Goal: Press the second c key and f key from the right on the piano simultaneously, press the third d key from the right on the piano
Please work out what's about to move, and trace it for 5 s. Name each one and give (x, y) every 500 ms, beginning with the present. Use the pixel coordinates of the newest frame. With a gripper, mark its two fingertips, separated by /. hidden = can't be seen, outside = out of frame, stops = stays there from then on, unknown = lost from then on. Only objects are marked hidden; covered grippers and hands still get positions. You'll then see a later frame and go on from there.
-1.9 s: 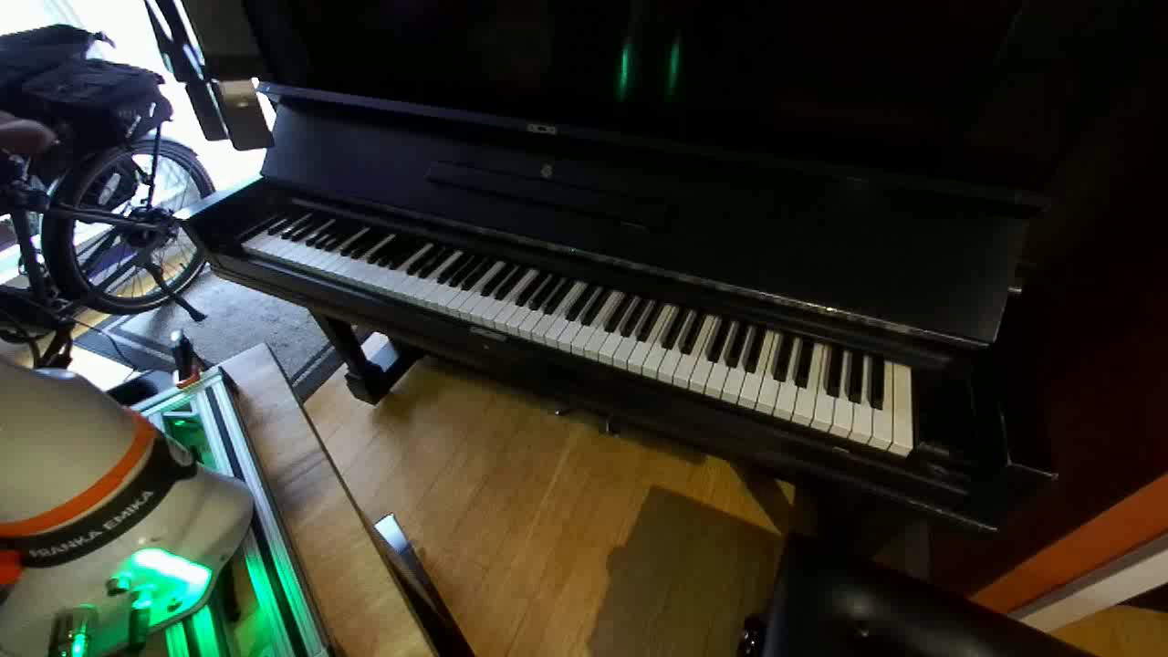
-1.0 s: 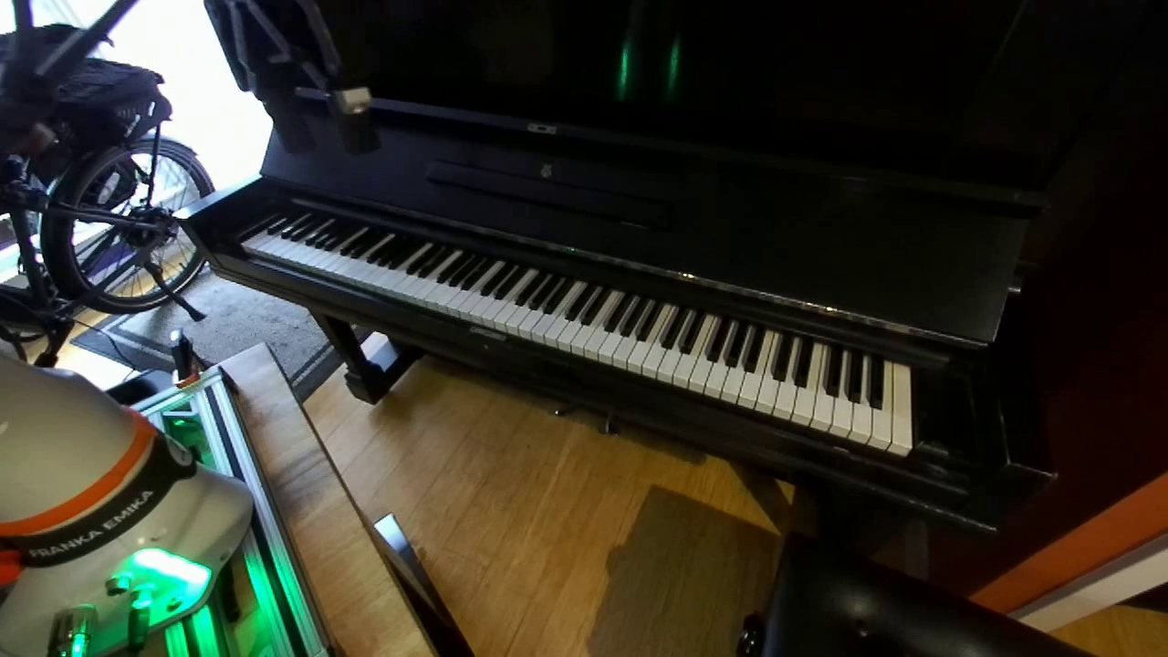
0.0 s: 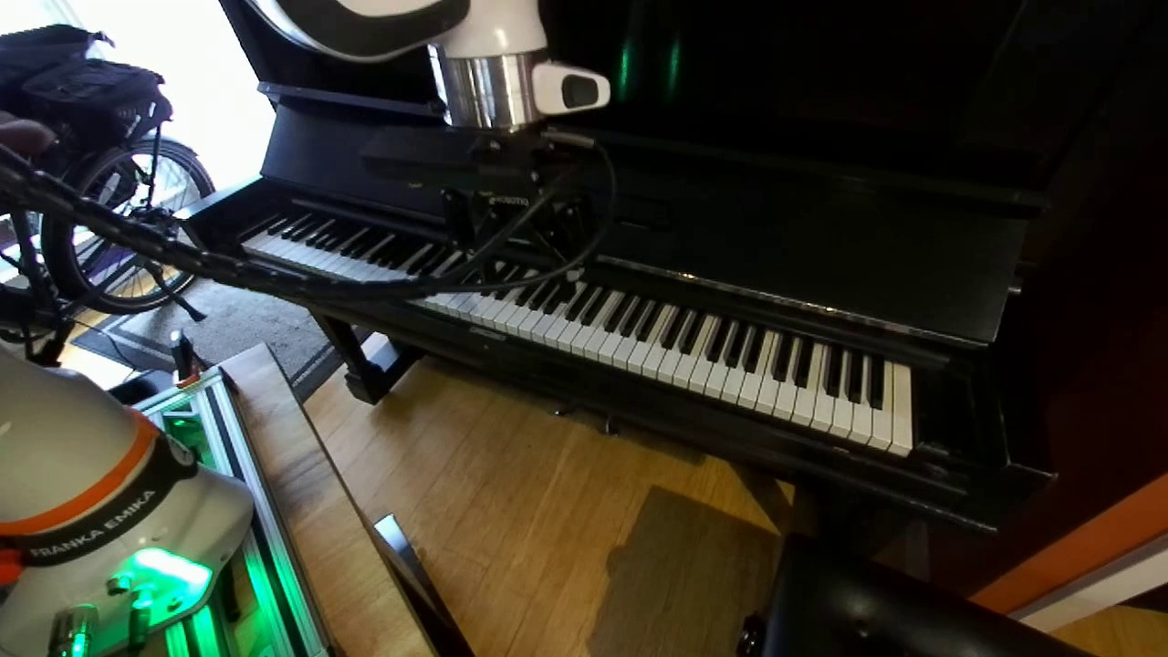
gripper: (568, 300)/(495, 287) (613, 344)/(548, 326) (623, 350)/(559, 333) (630, 339)/(568, 325) (634, 349)/(578, 332) (640, 355)/(588, 336) (648, 350)/(597, 332) (651, 351)/(601, 335) (656, 353)/(606, 338) (657, 355)/(606, 341) (656, 363)/(606, 349)

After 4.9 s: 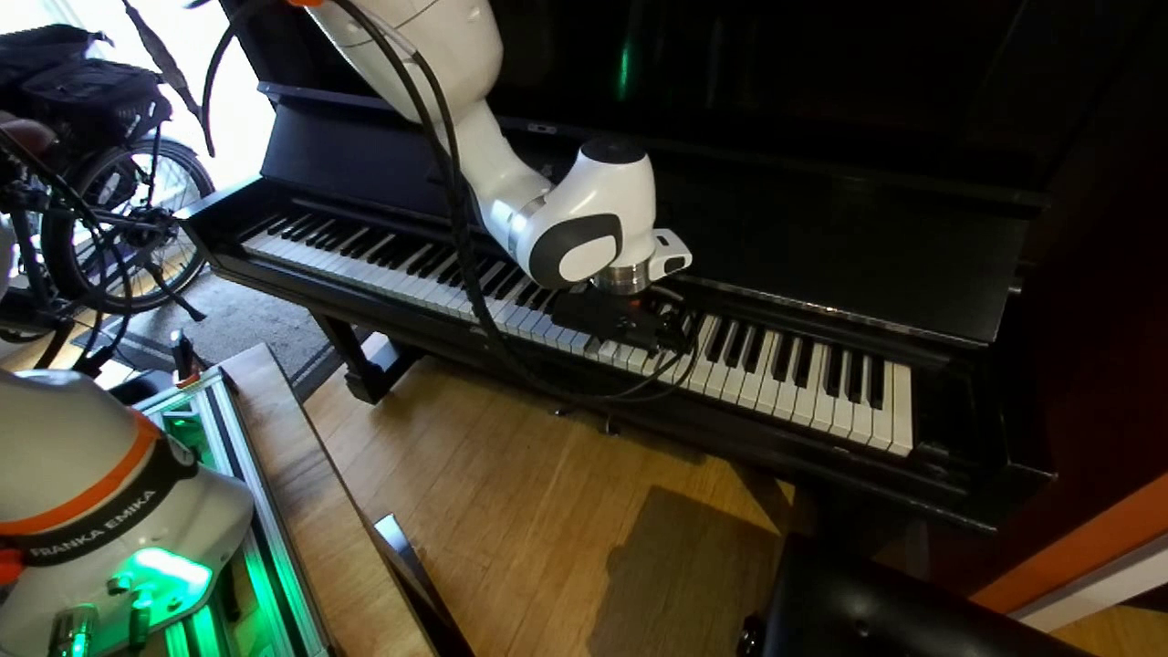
gripper: (657, 362)/(606, 349) (656, 363)/(606, 349) (658, 361)/(607, 348) (662, 340)/(607, 327) (632, 327)/(576, 313) (593, 313)/(536, 300) (574, 303)/(535, 296) (559, 313)/(552, 311) (561, 323)/(561, 323) (569, 336)/(568, 335) (571, 343)/(570, 342)

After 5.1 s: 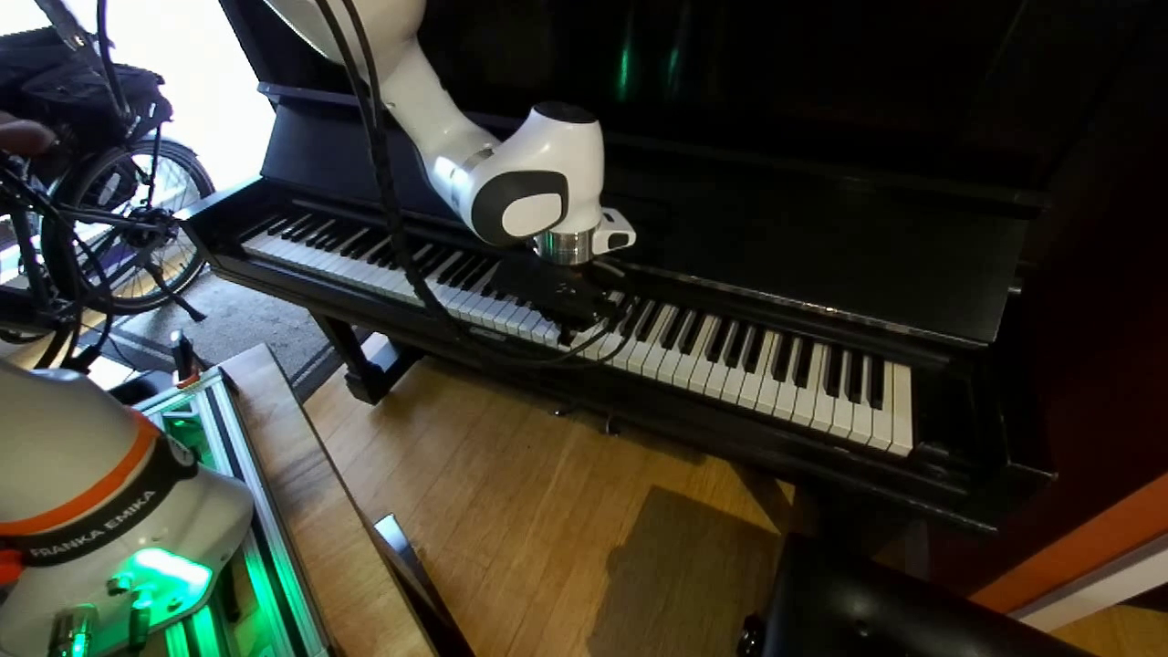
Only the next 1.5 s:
gripper: (570, 343)/(570, 343) (571, 342)/(570, 342) (572, 341)/(572, 340) (567, 312)/(567, 312)

